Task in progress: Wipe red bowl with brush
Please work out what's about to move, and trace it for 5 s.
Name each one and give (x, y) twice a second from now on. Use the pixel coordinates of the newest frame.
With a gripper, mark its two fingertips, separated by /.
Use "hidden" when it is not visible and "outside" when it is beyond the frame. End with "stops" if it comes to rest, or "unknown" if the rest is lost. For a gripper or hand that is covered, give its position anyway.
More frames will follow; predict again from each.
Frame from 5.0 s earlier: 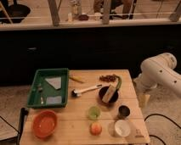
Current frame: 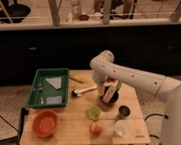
white dish brush with black bristles: (86, 91) (86, 91) (86, 91) (86, 92) (86, 92) (87, 93) (87, 93) (87, 93) stops
rectangular striped eraser block: (109, 94) (109, 94) (109, 93) (108, 93) (108, 93) (108, 93) (107, 92) (107, 92) stops
robot's right gripper: (101, 95)/(93, 80) (99, 96)/(91, 80) (97, 96)/(90, 81) (97, 97)/(90, 83) (97, 98)/(91, 84) (98, 99)/(91, 85) (97, 97)/(93, 88) (97, 92)/(96, 91) (98, 90)/(97, 89) (98, 93)/(97, 92) (99, 93)/(98, 91)

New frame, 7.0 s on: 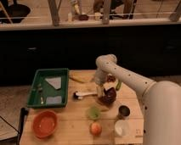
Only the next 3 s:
dark red bowl: (107, 96) (108, 96) (107, 97) (109, 99) (108, 101) (107, 104) (107, 107)
rectangular striped eraser block: (105, 92) (105, 91) (104, 92) (105, 91) (107, 88) (108, 87) (109, 87)
robot's right gripper: (99, 97)/(91, 84) (97, 98)/(89, 84) (95, 99)/(88, 86) (93, 99)/(90, 91) (93, 95)/(92, 94) (94, 95)/(93, 94) (93, 93)/(92, 92)

